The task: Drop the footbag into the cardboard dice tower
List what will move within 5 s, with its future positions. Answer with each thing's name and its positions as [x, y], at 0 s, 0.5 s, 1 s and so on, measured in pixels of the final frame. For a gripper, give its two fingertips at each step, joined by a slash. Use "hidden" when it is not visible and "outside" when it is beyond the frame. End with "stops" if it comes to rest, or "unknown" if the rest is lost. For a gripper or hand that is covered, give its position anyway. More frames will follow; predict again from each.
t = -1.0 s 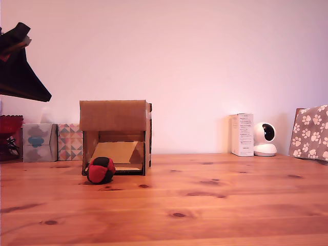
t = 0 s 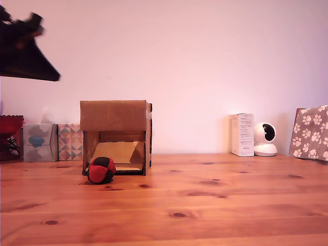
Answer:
red and black footbag: [101, 171] [101, 171] [101, 171] [101, 171] [101, 171] [97, 171] [93, 151] [93, 111] [103, 90] [112, 70] [116, 88]
black robot gripper: [59, 78]/[57, 78] [82, 107]/[77, 107] [95, 128]/[72, 129] [106, 146]/[75, 147] [116, 160]/[87, 161] [102, 169]/[88, 168] [96, 146]/[85, 146] [96, 107]/[86, 106] [105, 87]/[96, 87] [114, 67]/[105, 67] [121, 63]/[109, 63]

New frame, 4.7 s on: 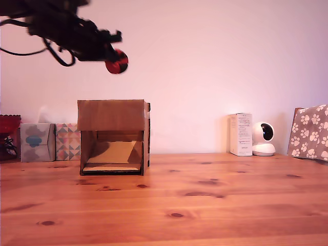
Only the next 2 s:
red and black footbag: [116, 61] [115, 106] [113, 144] [106, 155] [98, 167]
black robot gripper: [118, 59]/[109, 59] [123, 65]/[109, 66] [124, 70]/[107, 72] [111, 75]/[101, 76] [98, 80]/[94, 80]

